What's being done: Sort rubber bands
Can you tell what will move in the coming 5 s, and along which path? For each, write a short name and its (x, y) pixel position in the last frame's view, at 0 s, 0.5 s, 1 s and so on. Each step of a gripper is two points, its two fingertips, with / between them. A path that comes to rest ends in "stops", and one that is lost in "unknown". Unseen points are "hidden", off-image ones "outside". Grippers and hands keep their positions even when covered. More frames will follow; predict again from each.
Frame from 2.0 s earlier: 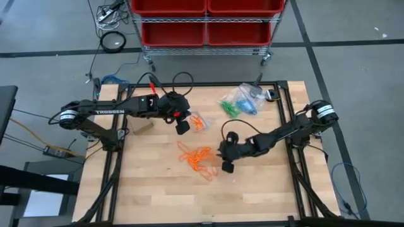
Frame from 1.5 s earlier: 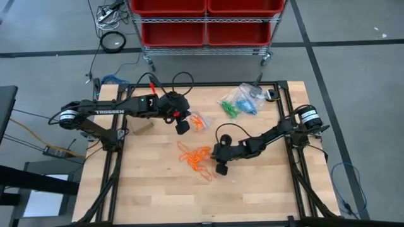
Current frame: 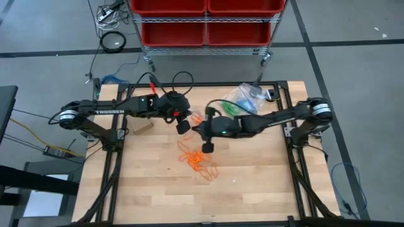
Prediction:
orange rubber band: (189, 136) (195, 121) (198, 116) (197, 116) (198, 117) (199, 119) (200, 120) (201, 120) (201, 120) (201, 121) (195, 125)
robot's left gripper: (192, 113)/(192, 114) (191, 113)/(192, 114) (192, 113)/(192, 114) (192, 113)/(192, 114) (191, 114)/(192, 114) (191, 113)/(192, 114) (193, 112)/(193, 113) (193, 112)/(194, 113) (193, 113)/(194, 113) (197, 111)/(197, 112) (180, 119)/(181, 120)
robot's right gripper: (193, 129)/(193, 129) (196, 117)/(196, 117) (206, 114)/(206, 114) (201, 115)/(202, 112) (202, 131)/(203, 124) (218, 160)/(218, 154) (218, 165)/(218, 160) (212, 170)/(212, 167) (212, 167)/(212, 167) (212, 171)/(212, 171) (212, 173)/(212, 173)

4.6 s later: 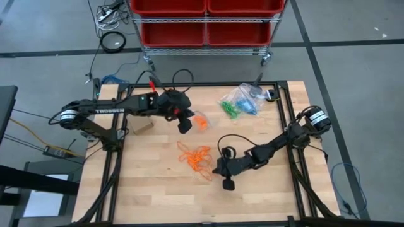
clear bag of orange rubber bands: (201, 122) (194, 125) (186, 127) stops
orange rubber band: (201, 122) (193, 125) (186, 129) (186, 129) (186, 129) stops
orange rubber band: (211, 172) (211, 172) (210, 172) (211, 173) (211, 173) (210, 170) (205, 164) (194, 147) (189, 139) (187, 133) (188, 131)
robot's left gripper: (194, 113)/(195, 114) (179, 120)/(179, 120) stops
robot's right gripper: (213, 173)/(213, 173) (212, 173)/(212, 173) (206, 168)/(206, 168) (215, 174)/(215, 170) (213, 177)/(213, 172) (212, 171)/(212, 171) (206, 160)/(206, 160) (193, 141)/(193, 141) (191, 134)/(191, 134) (189, 127)/(189, 127) (189, 128)/(189, 125)

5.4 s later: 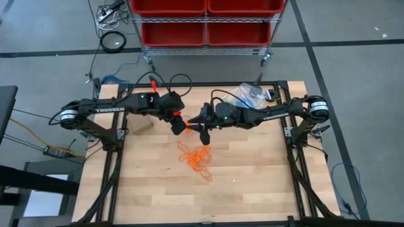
clear bag of orange rubber bands: (189, 127) (189, 129) (188, 144) (187, 160) (186, 169) (190, 170) (190, 167) (184, 154) (185, 150) stops
orange rubber band: (189, 128) (188, 130) (188, 145) (186, 160) (184, 167) (188, 168) (188, 164) (182, 155) (183, 151) stops
orange rubber band: (188, 131) (188, 132) (188, 146) (186, 161) (184, 168) (188, 169) (188, 165) (183, 155) (183, 152) stops
robot's left gripper: (182, 119)/(182, 119) (182, 120)/(182, 121) (183, 135)/(183, 135) (181, 154)/(181, 155) (178, 163)/(178, 164) (184, 164)/(184, 165) (184, 161)/(184, 162) (174, 139)/(174, 140) (180, 139)/(180, 140) stops
robot's right gripper: (187, 126)/(188, 122) (186, 129)/(187, 125) (186, 131)/(187, 127) (186, 131)/(187, 127) (186, 131)/(187, 127) (186, 131)/(187, 127) (186, 132)/(186, 128) (183, 127)/(183, 122) (185, 132)/(184, 128) (191, 133)/(192, 130) (211, 163)/(211, 159)

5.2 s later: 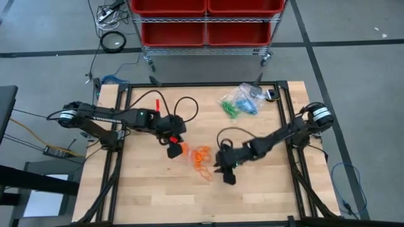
clear bag of orange rubber bands: (187, 149) (189, 149) (189, 149) (190, 150) (191, 151) (191, 151) (193, 153) (194, 154) (196, 155) (196, 153) (196, 150)
orange rubber band: (185, 149) (187, 149) (187, 149) (188, 150) (189, 151) (190, 151) (192, 153) (193, 154) (194, 155) (195, 153) (195, 150)
orange rubber band: (186, 150) (188, 150) (188, 150) (189, 151) (190, 151) (191, 152) (192, 154) (193, 155) (194, 156) (195, 153) (196, 151)
robot's left gripper: (183, 140)/(183, 141) (184, 141)/(185, 141) (184, 141)/(184, 141) (186, 137)/(186, 137) (187, 140)/(187, 141) (187, 145)/(187, 145) (189, 148)/(189, 148) (192, 149)/(192, 149) (197, 149)/(197, 150) (196, 149)/(196, 149) (193, 147)/(193, 147)
robot's right gripper: (214, 172)/(214, 168) (204, 173)/(205, 170) (206, 169)/(206, 169) (204, 167)/(204, 167) (190, 158)/(190, 158) (190, 150)/(190, 150) (196, 144)/(196, 144) (199, 150)/(199, 150) (196, 153)/(196, 153) (200, 150)/(200, 149) (202, 151)/(202, 144)

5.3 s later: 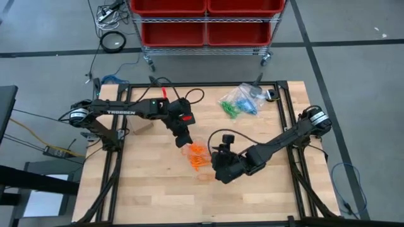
clear bag of orange rubber bands: (196, 149) (193, 141) (194, 137) (194, 137) (194, 137) (194, 138) (194, 139) (194, 139) (194, 139) (197, 136) (198, 136)
orange rubber band: (196, 149) (193, 141) (193, 138) (193, 139) (193, 139) (193, 139) (193, 139) (193, 140) (193, 140) (196, 137) (197, 137)
orange rubber band: (196, 149) (193, 142) (193, 139) (193, 139) (194, 139) (193, 139) (194, 140) (193, 141) (193, 141) (197, 138) (197, 137)
orange rubber band: (205, 177) (205, 177) (205, 177) (204, 177) (199, 173) (191, 148) (199, 141) (199, 146) (203, 149) stops
robot's left gripper: (192, 143)/(192, 143) (188, 135)/(188, 135) (188, 132)/(188, 132) (187, 132)/(188, 133) (188, 132)/(188, 132) (188, 132)/(188, 132) (188, 133)/(188, 133) (188, 133)/(188, 133) (188, 133)/(188, 134) (190, 132)/(190, 132) (193, 130)/(193, 131)
robot's right gripper: (211, 154)/(212, 148) (215, 177)/(215, 171) (211, 182)/(210, 176) (209, 175)/(209, 175) (205, 171)/(205, 171) (193, 143)/(193, 143) (201, 135)/(201, 135) (201, 138)/(201, 137) (206, 145)/(207, 140) (212, 164)/(213, 159) (210, 154)/(210, 150)

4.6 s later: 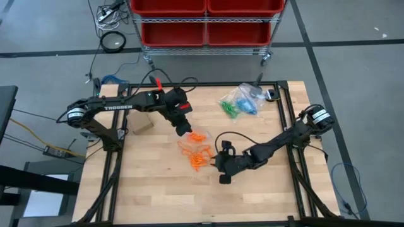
orange rubber band: (203, 149) (203, 150) (203, 150) (202, 151) (200, 140) (197, 133) (194, 134) (195, 134) stops
robot's right gripper: (211, 164)/(211, 159) (209, 154)/(210, 150) (206, 152)/(207, 150) (206, 156)/(206, 156) (206, 141)/(206, 141) (196, 129)/(196, 129) (196, 131)/(196, 131) (200, 129)/(200, 129) (198, 136)/(199, 132) (205, 149)/(208, 142) (214, 164)/(216, 157)

